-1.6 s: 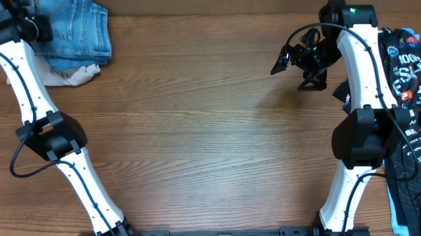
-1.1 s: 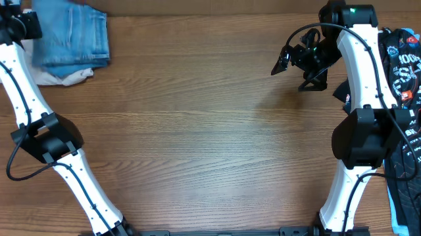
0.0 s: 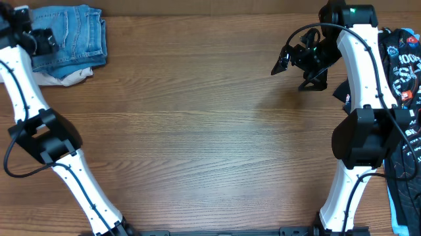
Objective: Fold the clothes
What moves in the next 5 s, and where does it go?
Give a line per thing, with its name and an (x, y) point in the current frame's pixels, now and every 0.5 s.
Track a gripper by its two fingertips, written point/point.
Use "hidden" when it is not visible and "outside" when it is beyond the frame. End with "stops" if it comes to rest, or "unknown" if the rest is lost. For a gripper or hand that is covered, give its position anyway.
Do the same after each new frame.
folded blue jeans: (66, 41) (66, 41) (66, 41) (66, 40) (65, 35) (56, 36) (51, 42) (51, 44) (51, 44) (51, 44) (70, 37)
folded beige garment: (50, 50) (50, 50) (50, 50) (51, 51) (48, 52) (37, 53) (34, 52) (34, 52) (34, 52) (35, 52) (53, 47)
robot's left gripper: (26, 49)/(52, 43) (24, 60)/(49, 54) (35, 58)/(53, 54) (48, 59)/(49, 59) (35, 36)/(36, 36) (15, 33)/(16, 33) (1, 59)/(30, 50) outside/(29, 49) (9, 70)/(36, 58) (20, 76)/(43, 63) (45, 68)/(69, 55)

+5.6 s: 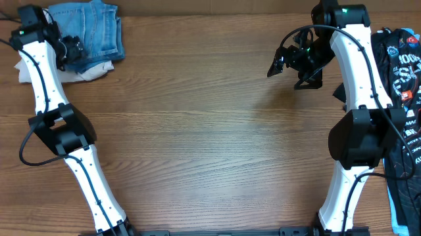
folded blue jeans: (85, 35) (87, 33) (87, 34) (87, 34) (87, 35) (87, 35) (86, 35) (86, 35) (86, 32) (90, 27) (92, 24)
robot's left gripper: (63, 63)/(86, 52) (63, 51)/(86, 40) (62, 52)/(85, 41) (15, 24)/(41, 12) (41, 34)/(63, 25) (45, 37)/(67, 28) (52, 51)/(72, 41) (65, 44)/(66, 44) (61, 29)/(62, 28) (61, 13)/(62, 12) (66, 8)/(67, 8)

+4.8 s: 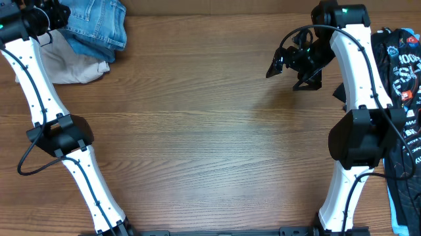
folded blue jeans: (92, 24) (91, 22) (86, 15) (88, 19) (80, 26) (71, 32) (64, 38) (62, 39) (60, 41) stops
robot's left gripper: (65, 9)/(66, 9) (63, 1)/(64, 1) outside outside (68, 11)/(69, 11) (43, 30)/(44, 29) (22, 36)/(33, 32) (5, 44)/(28, 36) (32, 33)/(32, 33) (39, 55)/(39, 55) (53, 21)/(53, 21)

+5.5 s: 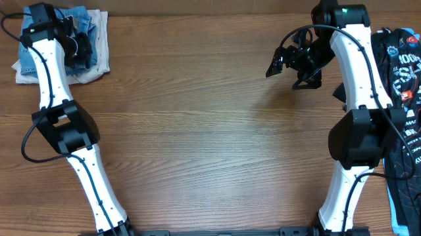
robot's left gripper: (89, 52)/(89, 52) (69, 4)/(69, 4) (73, 19)/(74, 19) (73, 21)/(82, 18) (27, 4)/outside (44, 42)/(81, 27) stops
robot's right gripper: (267, 76)/(292, 87) (266, 74)/(292, 85) (267, 74)/(292, 85) (266, 73)/(292, 85) (270, 65)/(297, 80) (268, 90)/(307, 92) (291, 113)/(334, 116) (285, 104)/(327, 108) (289, 91)/(332, 96) (328, 104)/(367, 116) (308, 126)/(341, 131)

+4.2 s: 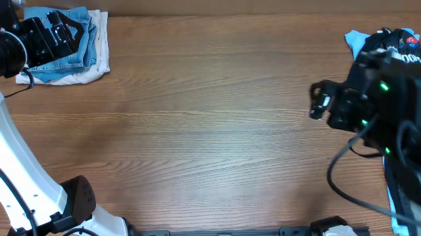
robot's left gripper: (45, 44)/(82, 29) (45, 44)/(82, 29) (45, 44)/(82, 29) (45, 44)/(82, 29) (45, 44)/(82, 29) (45, 44)/(82, 29) (46, 47)/(83, 32) (98, 41)/(141, 38) (114, 76)/(152, 76) (108, 119)/(144, 117) (106, 133)/(141, 130)
robot's right gripper: (313, 87)/(356, 96) (320, 116)/(356, 125) (305, 126)/(337, 130) (308, 128)/(340, 131) (306, 131)/(340, 132) stops

